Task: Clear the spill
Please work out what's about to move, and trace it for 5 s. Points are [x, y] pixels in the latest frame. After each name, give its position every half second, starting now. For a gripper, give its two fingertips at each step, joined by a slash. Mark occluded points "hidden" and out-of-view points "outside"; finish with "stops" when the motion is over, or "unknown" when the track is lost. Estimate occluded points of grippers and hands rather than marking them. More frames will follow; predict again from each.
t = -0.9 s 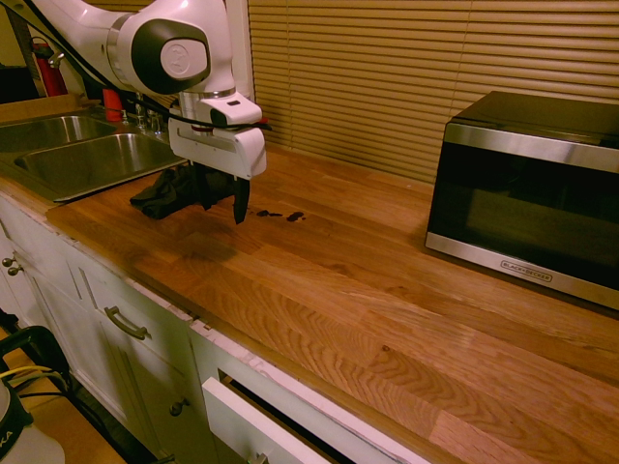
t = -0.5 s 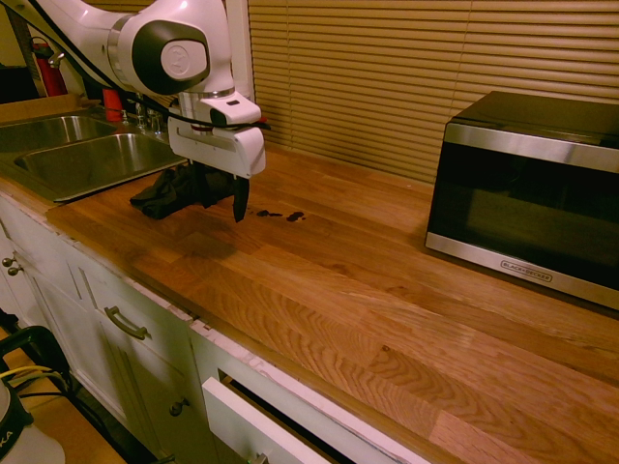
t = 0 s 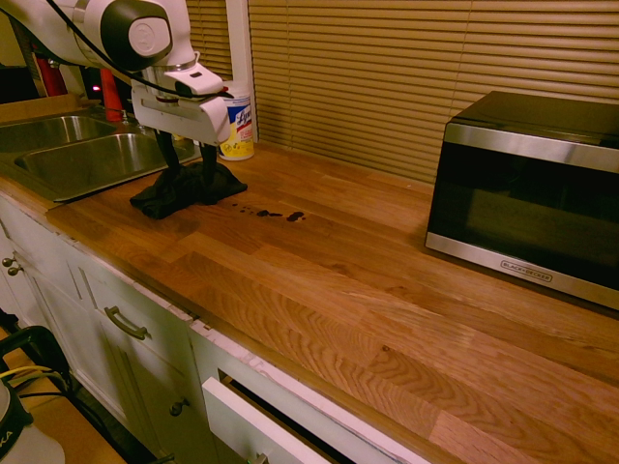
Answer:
black cloth: [188, 188] [188, 188] [188, 188] [188, 188] [189, 189] [192, 190] [196, 191] [215, 194] [250, 200] [287, 210] [303, 213]
robot gripper: [177, 174]/[208, 186] [160, 169]/[190, 179] [161, 171]/[189, 181] [172, 187]/[197, 196] [176, 190]/[199, 198] [182, 190]/[200, 196] [189, 190]/[202, 195] [209, 192]/[219, 196] [243, 197]/[255, 201] [281, 205]/[295, 210] [291, 205]/[305, 210]

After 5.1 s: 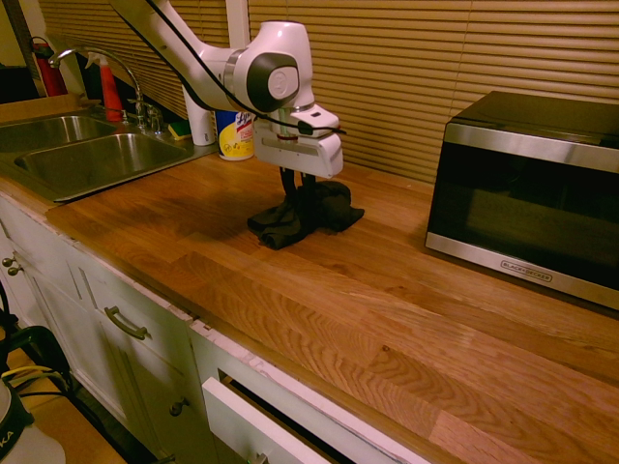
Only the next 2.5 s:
black cloth: [305, 214] [252, 198] [215, 190] [196, 185] [186, 182] [184, 182]
robot gripper: [291, 205]/[306, 210] [234, 191]/[247, 194] [197, 184]/[209, 186] [178, 178]/[190, 180] [167, 173]/[180, 175] [161, 170]/[178, 171]

